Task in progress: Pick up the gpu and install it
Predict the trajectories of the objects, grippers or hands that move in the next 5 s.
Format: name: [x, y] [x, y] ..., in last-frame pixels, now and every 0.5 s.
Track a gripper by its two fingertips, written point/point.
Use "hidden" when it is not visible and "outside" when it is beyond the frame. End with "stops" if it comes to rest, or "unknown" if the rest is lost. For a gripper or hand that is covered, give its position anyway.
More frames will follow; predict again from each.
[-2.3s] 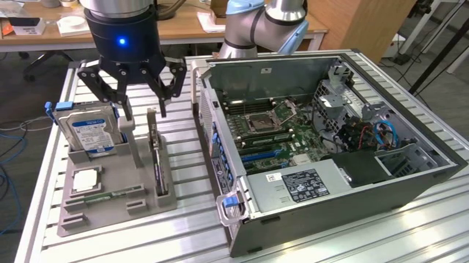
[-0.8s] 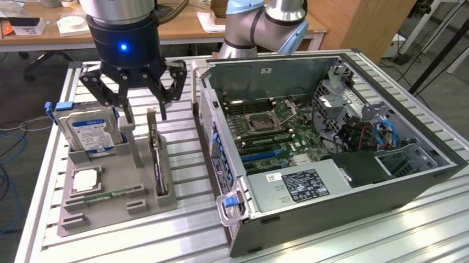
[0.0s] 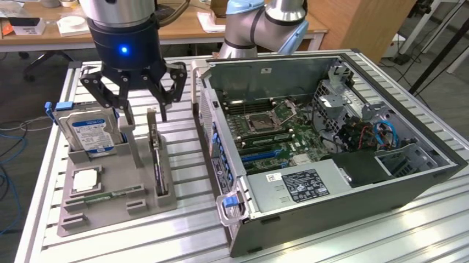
gripper: [163, 119]/[133, 122] [163, 120]/[133, 123] [163, 121]/[133, 124] [164, 122]/[134, 125] [164, 123]/[135, 125] [165, 124]/[136, 126] [165, 125]/[136, 128] stops

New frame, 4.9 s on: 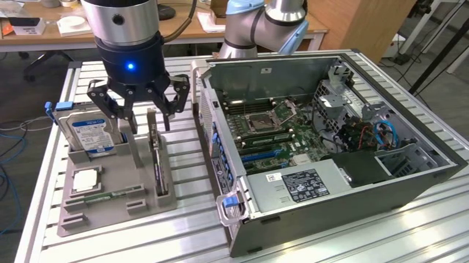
gripper: [166, 128]/[137, 131] [166, 129]/[137, 131] [167, 130]/[137, 133] [167, 132]/[138, 135] [167, 133]/[138, 136] [167, 134]/[138, 137] [167, 135]/[139, 138] [167, 135]/[139, 139] [167, 136]/[139, 139] stops

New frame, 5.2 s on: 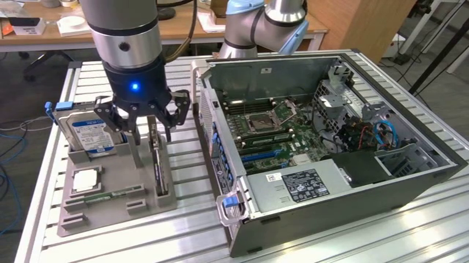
gripper: [168, 140]/[140, 143] [168, 142]/[140, 145] [167, 143]/[140, 146] [168, 145]/[140, 148] [168, 146]/[141, 149] [168, 148]/[141, 151] [168, 149]/[141, 152] [168, 150]/[142, 154] [168, 152]/[142, 155] stops

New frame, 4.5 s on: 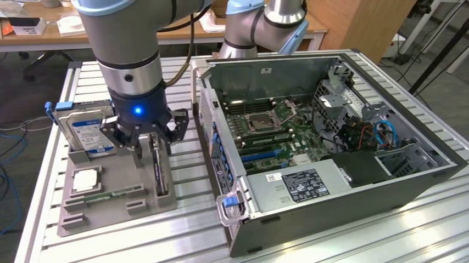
gripper: [168, 153]/[142, 156] [168, 154]/[141, 157] [167, 155]/[141, 158] [167, 156]/[141, 160] [167, 157]/[142, 161] [167, 158]/[142, 162] [168, 160]/[142, 163] stops

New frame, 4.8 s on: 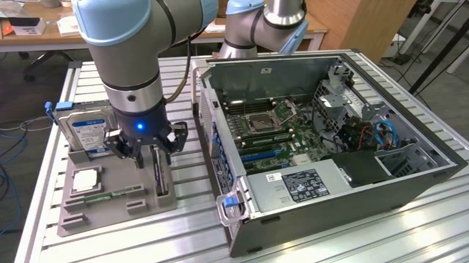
gripper: [168, 162]/[143, 166] [168, 162]/[143, 166] [166, 163]/[145, 166] [165, 163]/[147, 166] [165, 163]/[148, 166] [166, 163]/[148, 166] [163, 164]/[150, 165] stops

